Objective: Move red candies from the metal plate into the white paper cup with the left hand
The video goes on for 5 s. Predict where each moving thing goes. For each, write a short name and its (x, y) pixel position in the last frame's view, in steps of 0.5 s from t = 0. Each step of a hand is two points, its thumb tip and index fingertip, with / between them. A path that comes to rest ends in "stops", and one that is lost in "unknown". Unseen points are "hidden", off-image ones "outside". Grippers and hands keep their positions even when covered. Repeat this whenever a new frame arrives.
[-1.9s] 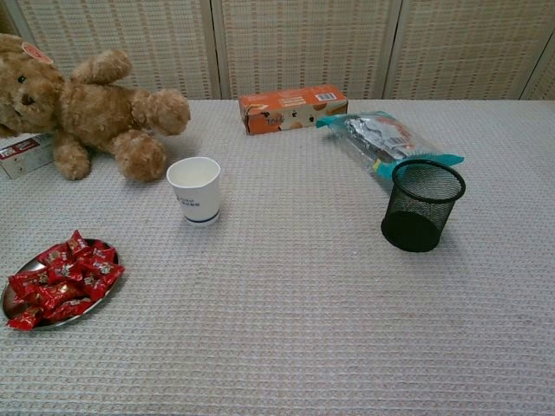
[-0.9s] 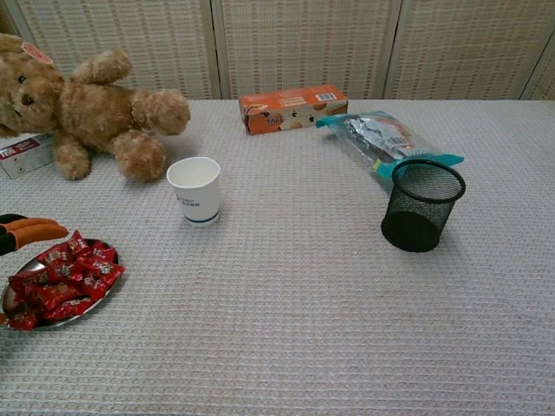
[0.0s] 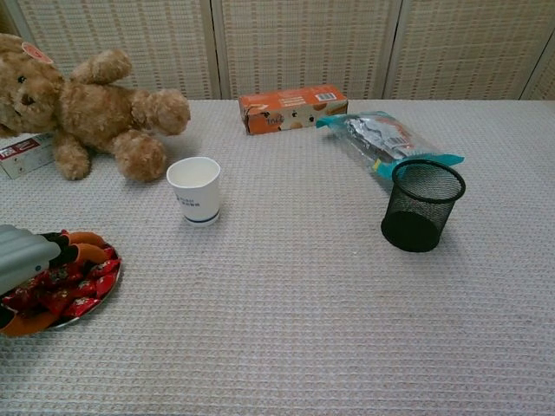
red wrapped candy: (98, 259) (78, 283) (69, 283) (69, 258) (72, 208) (119, 167) (169, 158) (194, 162) (197, 166) (198, 163) (206, 161)
red wrapped candy: (52, 259) (37, 276) (29, 276) (30, 255) (29, 209) (78, 168) (137, 157) (169, 161) (177, 164) (177, 160) (187, 158)
red wrapped candy: (63, 275) (57, 275) (50, 268) (55, 269) (59, 267) stops
red wrapped candy: (55, 299) (48, 294) (43, 290) (45, 289) (50, 288) stops
red wrapped candy: (23, 285) (16, 293) (10, 293) (7, 297) stops
left robot hand: (55, 316)/(107, 259) (54, 306)/(82, 276) (61, 296)/(74, 273) (64, 270)/(75, 245) (71, 220)/(81, 196) (119, 181)/(129, 157) (169, 172)/(178, 150) (193, 173)/(202, 155) (197, 177)/(205, 159) (197, 172)/(206, 156) (203, 170)/(213, 156)

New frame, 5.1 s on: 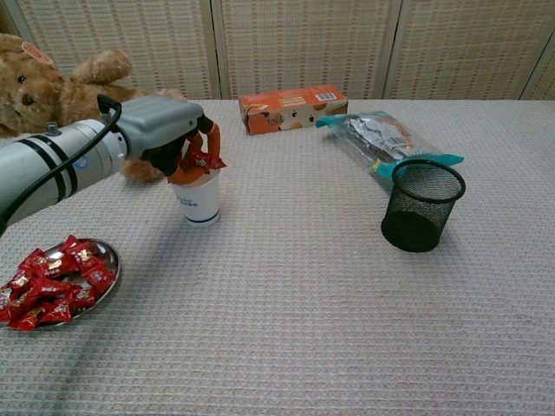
red wrapped candy: (207, 161) (202, 158) (204, 158) (200, 160) (198, 162) (186, 169) (184, 169) (197, 165) (197, 164) (184, 172) (176, 175)
left robot hand: (205, 170)/(214, 156) (195, 164)/(210, 152) (193, 166)/(211, 153) (183, 171)/(205, 156) (173, 181)/(202, 156) (165, 191)/(195, 166) (164, 195)/(198, 165) (165, 205)/(212, 157) (164, 210)/(212, 159) (141, 221)/(193, 168) (120, 228)/(177, 175)

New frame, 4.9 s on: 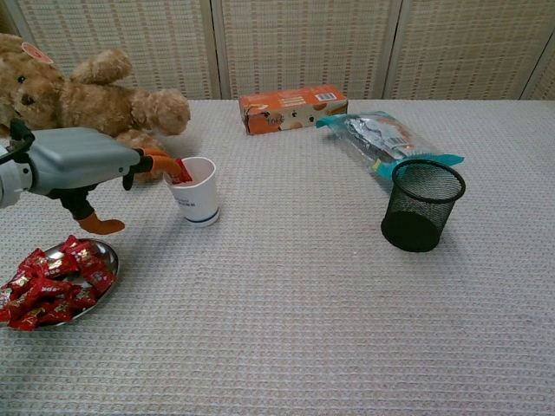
red wrapped candy: (179, 172) (163, 184) (181, 179) (198, 189) stops
red wrapped candy: (61, 266) (61, 266) (61, 266) (61, 266) (61, 266) (61, 266) (63, 265) (68, 265) (71, 270) (70, 280) (65, 287)
red wrapped candy: (52, 288) (52, 288) (52, 288) (52, 288) (52, 288) (52, 288) (57, 284) (59, 277) (52, 276) (42, 273) (31, 277)
red wrapped candy: (5, 299) (5, 299) (5, 299) (5, 299) (5, 299) (5, 299) (9, 297) (14, 294) (13, 297) (8, 304) (3, 314)
white paper cup: (193, 191) (178, 192) (195, 191) stops
left robot hand: (123, 226)/(179, 173) (108, 237)/(166, 181) (121, 237)/(182, 180) (131, 239)/(192, 178) (12, 314)/(75, 224) (4, 319)/(65, 235) (11, 318)/(71, 239) (31, 311)/(93, 237) (36, 312)/(96, 249) (39, 306)/(77, 272) (41, 299)/(58, 280)

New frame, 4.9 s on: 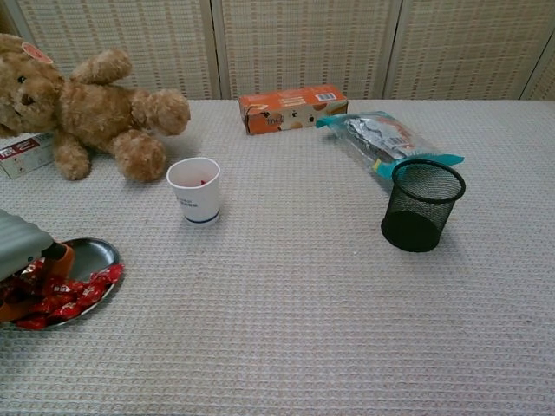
red wrapped candy: (64, 287) (68, 287) (66, 278) (99, 219) (138, 171) (184, 166) (195, 171) (201, 180) (204, 184) stops
red wrapped candy: (31, 276) (28, 281) (32, 273) (68, 216) (111, 167) (161, 159) (173, 164) (156, 209) (145, 247) (146, 254) (146, 254)
red wrapped candy: (3, 311) (3, 327) stops
left robot hand: (40, 301)/(59, 281) (46, 294)/(56, 278) (55, 281)/(61, 269) (90, 223)/(95, 212) (131, 174)/(135, 164) (176, 166)/(180, 157) (187, 171)/(191, 162) (195, 171)/(208, 158) (192, 170)/(216, 147) (118, 220)/(156, 180) (97, 263)/(132, 220)

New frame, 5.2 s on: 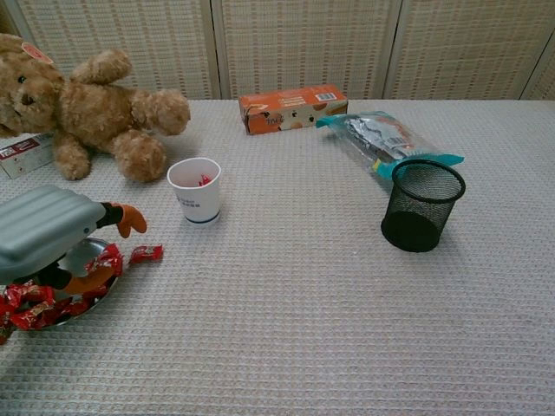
red wrapped candy: (146, 254) (146, 254) (141, 258) (133, 255) (136, 222) (175, 150) (191, 163) (198, 179) stops
left robot hand: (114, 270)/(143, 231) (137, 270)/(160, 240) (147, 269)/(159, 252) (147, 261)/(147, 252) (152, 229)/(153, 220) (190, 157)/(191, 147) (196, 166)/(205, 149) (176, 171)/(208, 125) (31, 270)/(70, 207) (2, 324)/(25, 248) (6, 332)/(43, 246)

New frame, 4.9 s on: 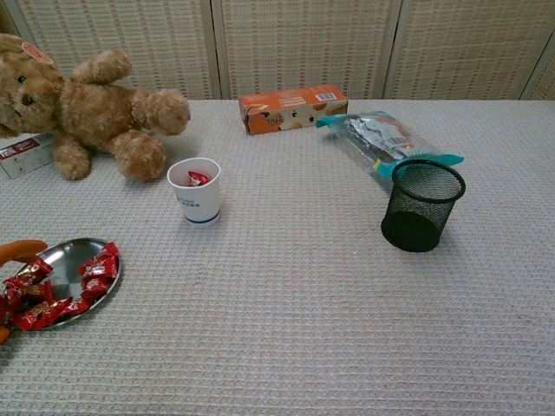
red wrapped candy: (3, 322) (0, 321) hidden hidden hidden hidden hidden hidden hidden hidden (42, 189)
left robot hand: (8, 332)/(46, 246) (0, 334)/(30, 248) (0, 334)/(18, 257) outside outside outside outside outside outside outside (44, 196)/(48, 184)

